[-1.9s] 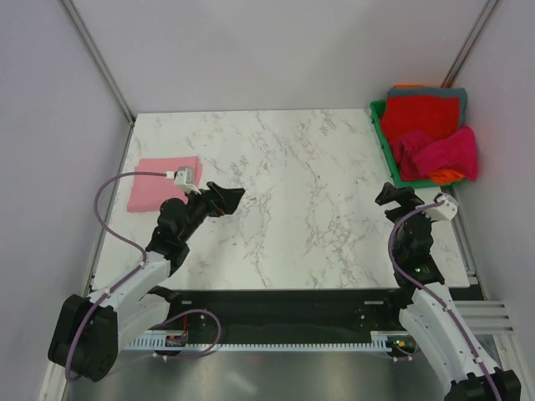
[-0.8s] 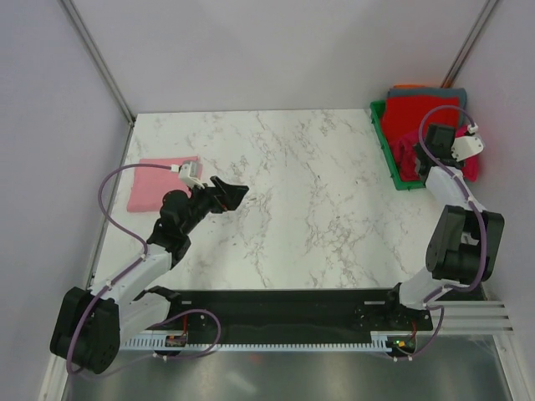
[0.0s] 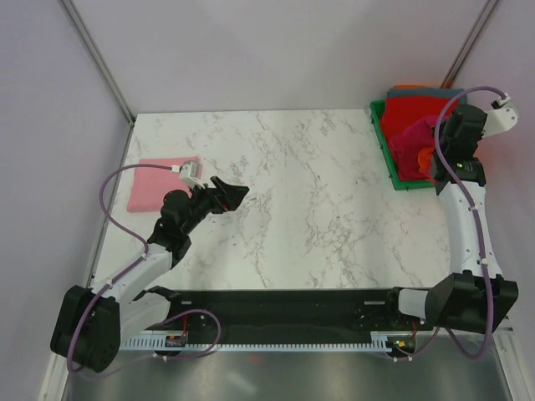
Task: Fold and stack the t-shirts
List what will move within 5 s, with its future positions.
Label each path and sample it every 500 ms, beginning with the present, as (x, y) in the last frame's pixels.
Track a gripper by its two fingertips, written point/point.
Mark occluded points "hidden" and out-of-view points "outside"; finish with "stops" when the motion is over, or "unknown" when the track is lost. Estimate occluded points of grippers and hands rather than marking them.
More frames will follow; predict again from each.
crimson t-shirt: (433, 137) (371, 129) (310, 201) (296, 225) (296, 226) (296, 226) (296, 226) (293, 215) (245, 158) (311, 153) (291, 206)
robot's left gripper: (230, 189)/(247, 187) (228, 189)/(246, 187) (221, 193)/(239, 188) (250, 190)/(263, 188) (267, 187)/(283, 185) (269, 195)/(280, 194) (279, 198)/(279, 198) (275, 178)/(275, 178) (263, 120)/(263, 120) (249, 82)/(249, 82) (238, 176)/(250, 169)
robot's right gripper: (448, 122)/(448, 122) (370, 110)/(370, 110) (308, 159)/(327, 161) (321, 191)/(338, 192) (319, 195)/(334, 195) (322, 189)/(337, 190) (326, 187)/(340, 189) (340, 185)/(353, 188) (352, 185)/(365, 188) stops

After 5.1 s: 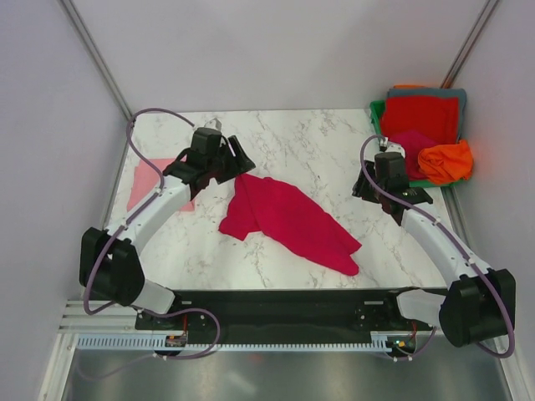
crimson t-shirt: (286, 221) (286, 221) (286, 221) (286, 221) (286, 221) (295, 209) (321, 177) (346, 209) (354, 222) (354, 222) (345, 211)
robot's left gripper: (238, 173)/(254, 165) (235, 186)/(256, 178) (246, 182)/(263, 177) (246, 180)/(263, 176) (246, 180)/(263, 176) (246, 181)/(262, 177) (245, 180)/(262, 176) (244, 181)/(260, 178) (287, 182)/(306, 183) (304, 204)/(321, 205) (315, 209)/(321, 210)
robot's right gripper: (355, 188)/(367, 191) (359, 200)/(367, 202) (357, 231)/(365, 235) (357, 241)/(365, 246) (354, 239)/(354, 239) (356, 224)/(356, 224) (351, 100)/(351, 100) (398, 168)/(398, 168) (410, 195)/(410, 195) (411, 195)/(411, 195) (403, 195)/(403, 195)

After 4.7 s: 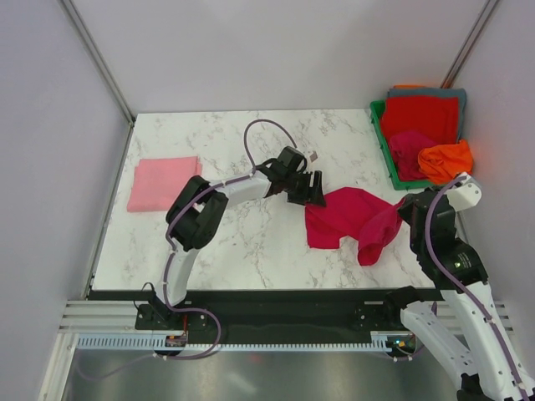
crimson t-shirt: (354, 222) (337, 201) (320, 179) (305, 181) (298, 207) (298, 207) (296, 205) (293, 204) (297, 212) (296, 218) (294, 220)
robot's left gripper: (310, 205)/(325, 206) (317, 209)/(317, 209) (295, 179)/(295, 179) (242, 197)/(267, 199) (241, 171)/(264, 167) (241, 180)/(258, 176) (247, 181)/(247, 181) (226, 143)/(226, 143) (232, 215)/(232, 215) (238, 239)/(251, 239) (214, 211)/(238, 203)
robot's right gripper: (408, 195)/(408, 195) (402, 195)/(402, 195) (380, 194)/(380, 194) (390, 187)/(390, 187) (388, 199)/(388, 199) (388, 199)/(388, 199) (387, 198)/(387, 198) (386, 202)/(386, 202) (392, 207)/(392, 207) (401, 207)/(401, 207) (404, 208)/(404, 208)

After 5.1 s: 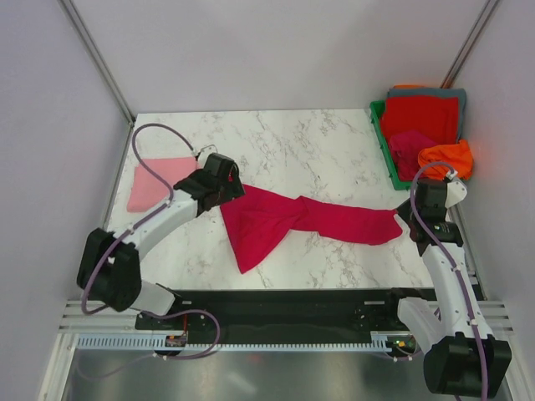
crimson t-shirt: (294, 220) (294, 220) (294, 220) (291, 212) (298, 172) (311, 164) (329, 191) (314, 211) (325, 217) (283, 193) (328, 190)
robot's left gripper: (217, 198)/(239, 190) (221, 186)/(238, 179) (226, 181)/(228, 181) (219, 171)/(219, 171) (194, 135)/(194, 135) (162, 119)/(162, 119) (209, 175)/(209, 175) (206, 159)/(206, 159) (230, 188)/(230, 188) (198, 142)/(198, 142) (142, 138)/(142, 138)
robot's right gripper: (405, 207)/(405, 207) (403, 206)/(403, 206) (402, 204)/(402, 204) (401, 204)/(401, 204) (421, 141)/(421, 141) (421, 169)/(421, 169) (414, 112)/(414, 112) (414, 156)/(414, 156) (406, 168)/(406, 168) (423, 160)/(423, 160) (492, 146)/(492, 146)

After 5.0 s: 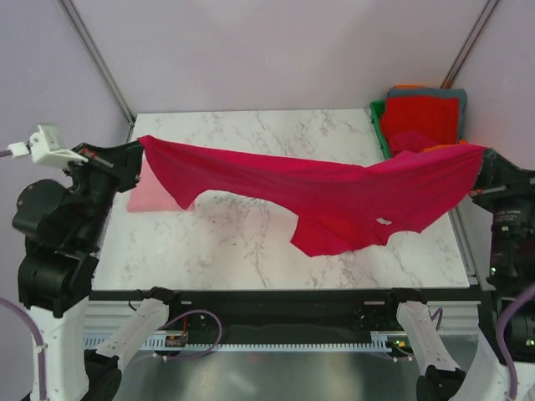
crimson t-shirt: (329, 190) (322, 232) (309, 234) (326, 188) (344, 197) (304, 219) (300, 151) (303, 93) (296, 159) (297, 178) (299, 174)
robot's left gripper: (142, 138)/(142, 138) (118, 142)/(118, 142) (163, 161)/(163, 161) (159, 148)/(159, 148) (121, 157)/(121, 157) (181, 146)/(181, 146) (169, 48)/(169, 48) (189, 90)/(189, 90) (200, 178)/(200, 178) (197, 214)/(197, 214) (196, 200)/(196, 200)
robot's right gripper: (492, 146)/(492, 146) outside (470, 123)/(470, 123) (472, 115)/(472, 115) outside (433, 95)/(433, 95) outside (413, 76)/(413, 76) (389, 166)/(389, 166) (399, 209)/(399, 209) (406, 196)/(406, 196)

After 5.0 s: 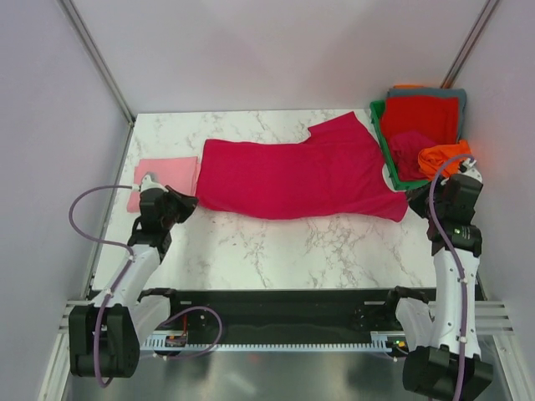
folded light pink t-shirt: (165, 184) (165, 184) (165, 184) (165, 184) (165, 184) (165, 184) (165, 184) (165, 184) (152, 187) (148, 187) (147, 187)
robot's left gripper: (196, 198)/(196, 198) (198, 186)/(198, 186) (193, 184)/(193, 184) (193, 185)/(193, 185) (195, 177)/(195, 177) (186, 175)/(198, 162) (181, 182)/(181, 182) (170, 187)/(170, 187) (156, 189)/(156, 189) (183, 193)/(191, 182) (200, 209)/(208, 198)
robot's right gripper: (407, 192)/(407, 192) (398, 158)/(398, 158) (389, 149)/(389, 149) (383, 142)/(383, 142) (382, 136)/(382, 136) (373, 132)/(386, 141) (367, 157)/(369, 159) (362, 167)/(362, 167) (372, 187)/(375, 190) (382, 197)/(387, 205) (385, 197)/(388, 204)

